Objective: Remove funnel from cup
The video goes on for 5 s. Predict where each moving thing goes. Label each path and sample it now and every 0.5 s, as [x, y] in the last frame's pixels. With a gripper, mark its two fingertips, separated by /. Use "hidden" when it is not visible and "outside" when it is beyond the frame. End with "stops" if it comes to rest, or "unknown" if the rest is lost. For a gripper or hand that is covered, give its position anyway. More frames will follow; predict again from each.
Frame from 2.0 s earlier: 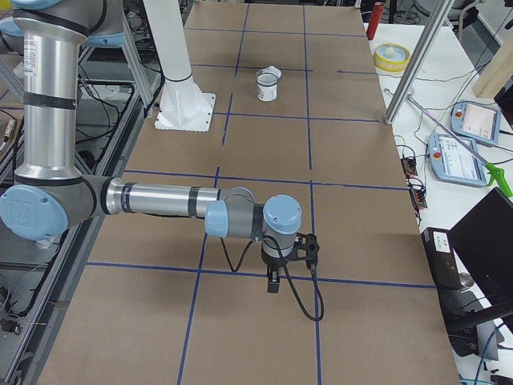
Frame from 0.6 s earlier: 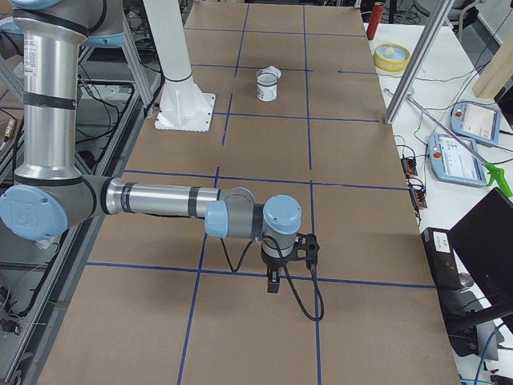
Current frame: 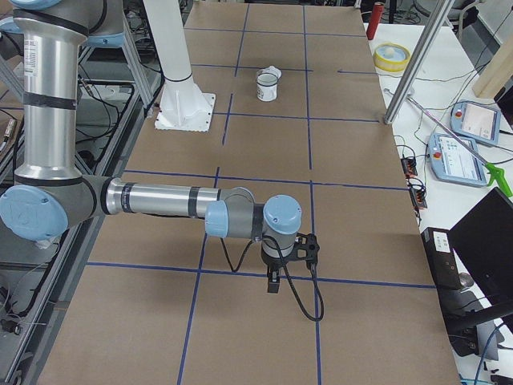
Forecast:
clear funnel: [267, 82] [267, 82] [267, 82] [267, 82] [268, 79] [270, 69] [273, 60] [287, 59] [307, 65] [316, 70] [326, 75]
robot's left gripper: [315, 4]/[311, 8] [295, 42]/[295, 45] [273, 66]/[275, 74] [268, 77]/[270, 87] [267, 83]/[268, 89] [267, 85]/[267, 86] [270, 67]/[270, 68] [290, 53]/[291, 53] [319, 65]/[320, 65] [336, 69]/[337, 69] [337, 74]/[337, 74]

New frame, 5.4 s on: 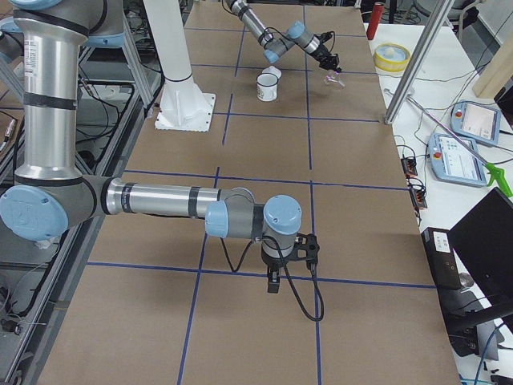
white lid with knob: [272, 73] [272, 73] [272, 73] [272, 73] [272, 73] [272, 73] [272, 73] [272, 73] [272, 73] [273, 68] [275, 62]
robot's left gripper: [336, 75]/[338, 74] [332, 66]/[341, 62] [315, 53]/[319, 56] [298, 36]/[298, 42] [283, 42]/[281, 50] [280, 56]/[277, 65] [276, 64]/[272, 72] [272, 68]/[268, 75] stops

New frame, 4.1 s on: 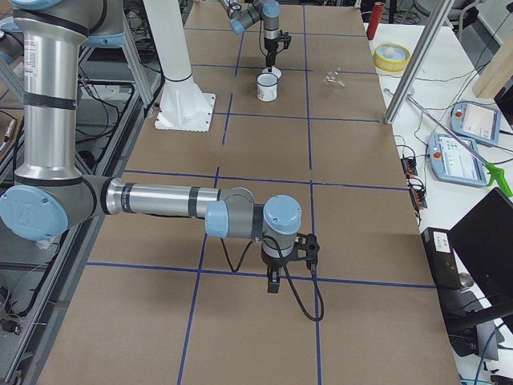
white lid with knob: [272, 73] [274, 67] [276, 61] [275, 50] [273, 43] [272, 57] [272, 70] [270, 74] stops
robot's left gripper: [271, 68]/[268, 75] [271, 70]/[269, 74] [272, 66]/[270, 69] [274, 42]/[273, 45] [272, 37]/[271, 40] [271, 60]/[271, 64] [271, 69]/[271, 73] [268, 71]/[268, 75] stops

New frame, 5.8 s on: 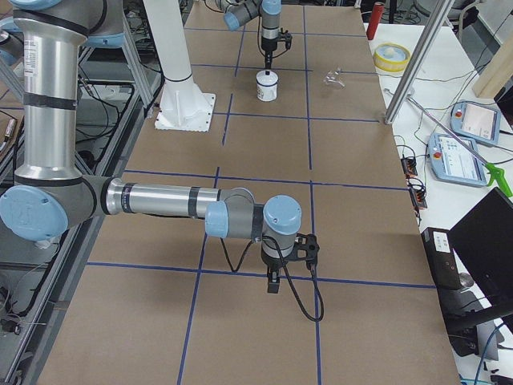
robot's left gripper: [266, 73]/[266, 77] [266, 73]/[266, 77] [266, 72]/[266, 78] [268, 62]/[266, 71] [286, 30]/[281, 38] [293, 6]/[288, 13] outside outside stops

